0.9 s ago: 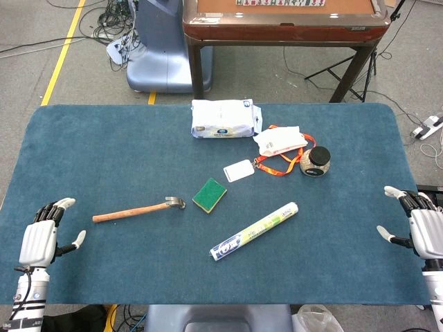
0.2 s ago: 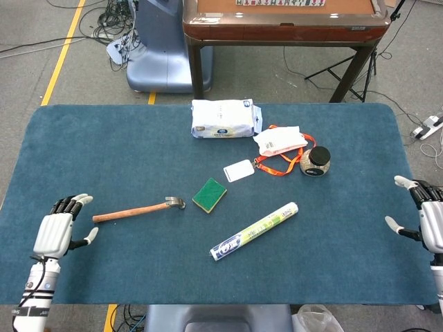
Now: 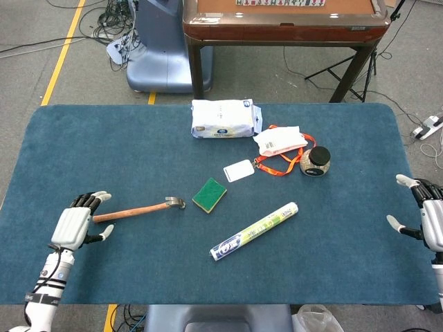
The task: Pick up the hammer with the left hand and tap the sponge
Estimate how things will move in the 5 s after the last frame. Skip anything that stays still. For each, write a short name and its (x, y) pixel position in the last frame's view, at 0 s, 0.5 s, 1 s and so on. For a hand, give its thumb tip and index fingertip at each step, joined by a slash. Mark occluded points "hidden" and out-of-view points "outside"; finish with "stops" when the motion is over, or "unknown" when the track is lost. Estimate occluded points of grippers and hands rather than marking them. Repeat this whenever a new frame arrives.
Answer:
claw hammer with wooden handle: (140, 210) (140, 210) (140, 210) (140, 210) (140, 211) (140, 211) (139, 210) (137, 207) (139, 200) (148, 187) (161, 181)
left robot hand: (112, 225)/(111, 196) (133, 222)/(134, 196) (143, 221)/(145, 199) (151, 219)/(152, 201) (157, 218)/(157, 203) (156, 213)/(157, 204) (154, 212)/(155, 204) (154, 208)/(154, 201) (158, 201)/(158, 193) (166, 190)/(168, 181) (179, 187)/(184, 178)
right robot hand: (388, 216)/(397, 176) (390, 216)/(399, 176) (392, 217)/(401, 178) (395, 218)/(404, 179) stops

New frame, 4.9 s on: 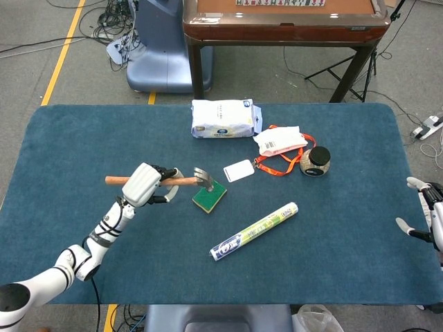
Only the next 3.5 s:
claw hammer with wooden handle: (160, 181) (167, 185) (169, 188) (165, 180) (167, 186) (156, 174) (144, 178) (147, 174)
left robot hand: (177, 186)/(182, 177) (186, 192)/(190, 183) (186, 196)/(191, 187) (183, 186)/(188, 178) (186, 194)/(190, 185) (175, 180)/(179, 171) (164, 181)/(166, 172) (159, 191)/(163, 156)

